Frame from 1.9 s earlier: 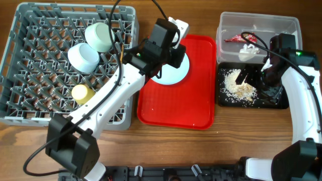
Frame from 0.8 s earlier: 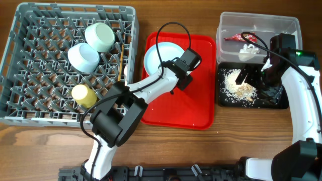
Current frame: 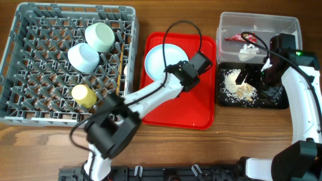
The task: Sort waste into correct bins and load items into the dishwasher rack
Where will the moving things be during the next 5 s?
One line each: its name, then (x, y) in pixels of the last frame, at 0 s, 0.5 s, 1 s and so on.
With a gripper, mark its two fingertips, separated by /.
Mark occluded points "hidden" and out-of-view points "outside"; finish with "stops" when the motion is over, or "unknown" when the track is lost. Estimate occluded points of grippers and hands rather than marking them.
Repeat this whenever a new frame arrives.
light blue plate: (167, 65) (166, 65) (166, 65) (166, 65) (165, 71) (165, 75) (167, 77) (166, 76) (164, 74) (161, 72) (160, 67)
robot's left gripper: (186, 73)/(186, 73) (190, 67)/(190, 67) (178, 68)/(192, 82) (163, 69)/(174, 79) (172, 75)/(180, 84) (170, 76)/(179, 87) (175, 78)/(186, 90) (175, 94)/(183, 104) (176, 91)/(176, 91) (175, 88)/(175, 88) (177, 83)/(177, 84)

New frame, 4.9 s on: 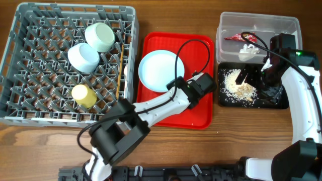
light blue plate: (162, 71) (154, 53) (142, 47) (131, 48) (129, 50) (127, 51) stops
robot's left gripper: (176, 86)/(176, 86) (174, 69)/(174, 69) (161, 51)/(161, 51) (142, 34)/(142, 34) (120, 30)/(122, 28) (121, 33)/(123, 31) (112, 33)/(112, 33) (108, 36)/(108, 36) stops

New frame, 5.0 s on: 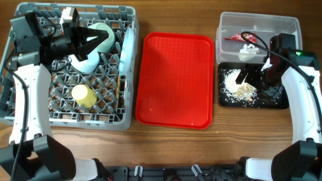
robot's left gripper: (107, 34)/(107, 34) (107, 34)/(107, 34) (106, 33)/(106, 33) (106, 32)/(106, 32) (105, 31)/(105, 31) (104, 31)/(104, 26) (105, 28)/(105, 28) (87, 31)/(97, 20) (53, 75)/(75, 60) (59, 66)/(90, 60) (63, 92)/(97, 91)
robot's right gripper: (238, 83)/(261, 97) (238, 83)/(261, 97) (238, 83)/(261, 97) (238, 83)/(261, 97) (238, 83)/(261, 97) (238, 82)/(261, 96) (237, 82)/(260, 96) (238, 75)/(261, 88) (233, 58)/(256, 64) (246, 55)/(274, 61) (251, 76)/(282, 81)

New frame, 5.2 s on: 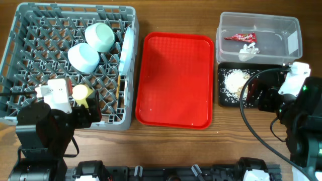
robot's left gripper: (64, 93)/(97, 91) (64, 93)/(97, 91) (64, 93)/(97, 91) (64, 93)/(97, 91) (64, 93)/(97, 91) (64, 93)/(97, 91) (64, 93)/(97, 91) (68, 122)/(100, 120) (71, 98)/(102, 99) (78, 88)/(108, 92) (86, 95)/(112, 96)
robot's right gripper: (250, 80)/(280, 85) (245, 77)/(273, 82) (254, 69)/(286, 71) (242, 83)/(274, 81) (231, 92)/(259, 91) stops

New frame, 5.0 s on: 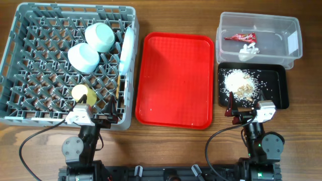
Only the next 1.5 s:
robot's left gripper: (86, 95)/(112, 96) (81, 96)/(107, 95) stops

